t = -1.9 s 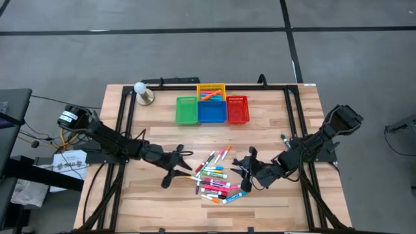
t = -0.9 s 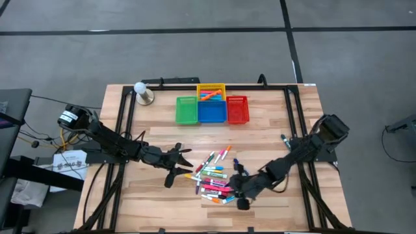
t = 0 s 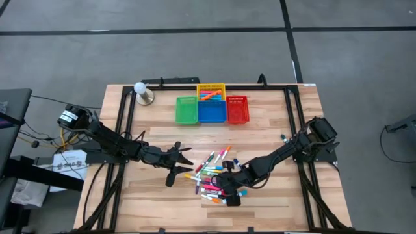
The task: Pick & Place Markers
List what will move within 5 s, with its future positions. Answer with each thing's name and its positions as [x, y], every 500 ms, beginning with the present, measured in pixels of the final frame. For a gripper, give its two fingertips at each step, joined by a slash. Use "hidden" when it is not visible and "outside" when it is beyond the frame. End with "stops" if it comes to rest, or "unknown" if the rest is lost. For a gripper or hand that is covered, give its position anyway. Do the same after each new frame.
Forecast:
pink marker: [216, 188] [216, 188] [216, 188] [216, 187] [214, 185] [214, 185] [214, 184] [214, 184] [210, 181] [207, 162] [219, 157]
robot's left gripper: [194, 165]/[193, 170] [193, 166]/[193, 170] [193, 166]/[193, 170] [192, 168]/[192, 173] [192, 168]/[192, 173] [192, 168]/[192, 173] [192, 168]/[192, 173] [192, 168]/[192, 173] [193, 164]/[193, 169] [196, 155]/[197, 159] [210, 155]/[210, 160]
robot's right gripper: [220, 190]/[219, 186] [220, 189]/[219, 184] [224, 194]/[224, 189] [223, 190]/[223, 185] [223, 188]/[223, 183] [222, 187]/[222, 182] [222, 186]/[222, 183] [220, 185]/[220, 182] [216, 182]/[217, 178] [213, 166]/[215, 163] [236, 150]/[238, 148]

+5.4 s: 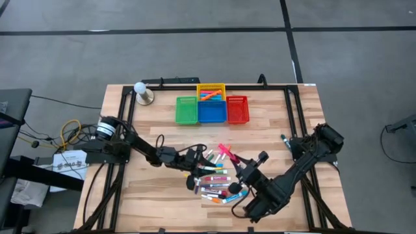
pink marker: [229, 153] [222, 159] [215, 158] [212, 159] [211, 159] [213, 162] [215, 164] [214, 162] [213, 162] [213, 161] [213, 158]
robot's left gripper: [217, 168]/[216, 173] [217, 166]/[216, 171] [217, 164]/[216, 169] [216, 162]/[216, 168] [216, 161]/[216, 166] [213, 156]/[212, 161] [212, 164]/[210, 169] [212, 162]/[211, 167] [214, 160]/[213, 165] [214, 159]/[214, 162] [214, 157]/[214, 161]
robot's right gripper: [231, 157]/[233, 155] [225, 161]/[228, 159] [217, 163]/[219, 160] [216, 164]/[218, 161] [216, 164]/[218, 161] [216, 163]/[218, 160] [217, 163]/[219, 160] [216, 164]/[218, 161] [215, 164]/[217, 161] [215, 164]/[217, 161] [216, 168]/[222, 156]

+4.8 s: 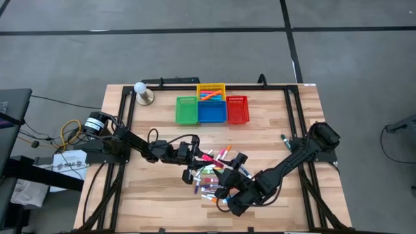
pink marker: [213, 161] [214, 152] [209, 122] [201, 98] [204, 88] [203, 87] [202, 88] [202, 91] [201, 94] stops
robot's left gripper: [214, 159]/[214, 162] [216, 148]/[216, 151] [211, 119]/[212, 122] [199, 91]/[200, 94] [208, 83]/[210, 86] [206, 82]/[208, 85] [206, 84]/[207, 86] [206, 89]/[207, 91] [205, 88]/[208, 93] [205, 87]/[208, 92] [191, 95]/[194, 98]
robot's right gripper: [213, 168]/[218, 159] [227, 161]/[233, 149] [231, 158]/[233, 147] [231, 140]/[230, 131] [230, 136]/[231, 128] stops

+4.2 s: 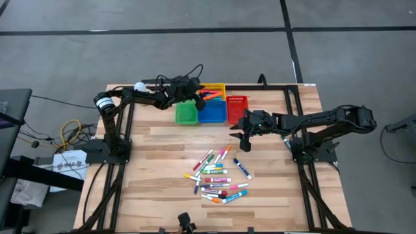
robot's left gripper: [205, 87]/[208, 93] [200, 89]/[203, 93] [191, 99]/[193, 102] [195, 105]/[196, 106] [197, 105]/[197, 105] [199, 104]/[199, 104] [204, 102]/[204, 102] [196, 101]/[196, 101] [193, 96]/[193, 96] [194, 101]/[194, 101] [196, 97]/[196, 97]

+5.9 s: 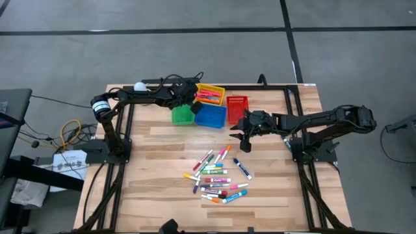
robot's left gripper: [192, 95]/[192, 95] [194, 92]/[194, 92] [200, 101]/[200, 101] [187, 123]/[187, 123] [168, 115]/[168, 115] [161, 108]/[161, 108] [149, 99]/[149, 99] [148, 101]/[148, 101] [150, 102]/[150, 102] stops
robot's right gripper: [229, 135]/[230, 130] [229, 135]/[230, 130] [229, 135]/[230, 130] [237, 119]/[240, 115] [251, 110]/[255, 107] [271, 98]/[276, 97] [279, 94]/[284, 94] [277, 92]/[282, 92] [276, 99]/[281, 99] [268, 98]/[272, 97] [260, 94]/[264, 94]

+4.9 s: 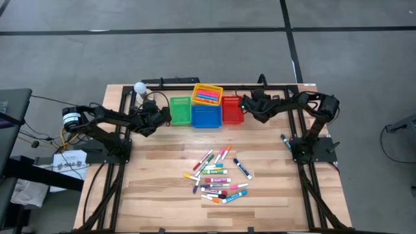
robot's left gripper: [151, 102]/[151, 102] [153, 103]/[153, 103] [153, 97]/[153, 97] [145, 97]/[145, 97] [146, 100]/[146, 100] [148, 100]/[148, 100] [151, 102]/[151, 102] [157, 99]/[157, 99] [157, 98]/[157, 98] [164, 99]/[164, 99] [169, 111]/[169, 111]
robot's right gripper: [260, 95]/[265, 94] [264, 91]/[269, 90] [269, 86]/[274, 85] [273, 87]/[278, 87] [274, 87]/[279, 87] [274, 87]/[279, 87] [273, 88]/[278, 88] [272, 88]/[277, 88] [268, 88]/[273, 87] [225, 117]/[227, 112] [213, 114]/[213, 114]

